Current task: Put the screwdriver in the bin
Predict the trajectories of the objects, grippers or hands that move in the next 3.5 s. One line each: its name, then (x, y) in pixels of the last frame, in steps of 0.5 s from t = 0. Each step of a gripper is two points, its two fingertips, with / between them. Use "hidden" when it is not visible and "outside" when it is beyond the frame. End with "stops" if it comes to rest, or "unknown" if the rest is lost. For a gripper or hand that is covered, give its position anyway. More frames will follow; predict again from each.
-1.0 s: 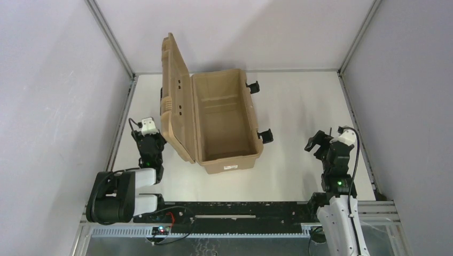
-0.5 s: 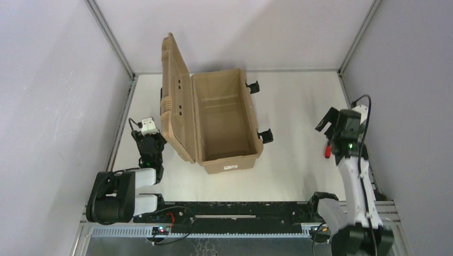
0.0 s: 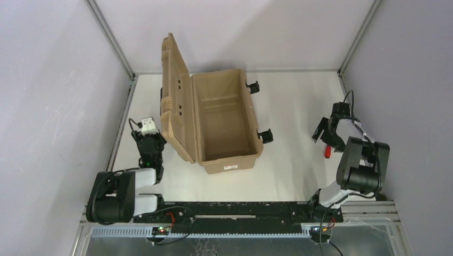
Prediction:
red-handled screwdriver: (328, 145) (326, 140) (316, 95) (241, 89) (228, 113) (223, 122) (220, 124) (219, 124)
right gripper: (314, 140)/(333, 150) (323, 139)/(328, 142) (313, 99)/(318, 102) (240, 93)/(244, 95) (226, 115)/(232, 114) (221, 114)/(231, 112) (241, 104)/(254, 103) (285, 95)/(299, 95)

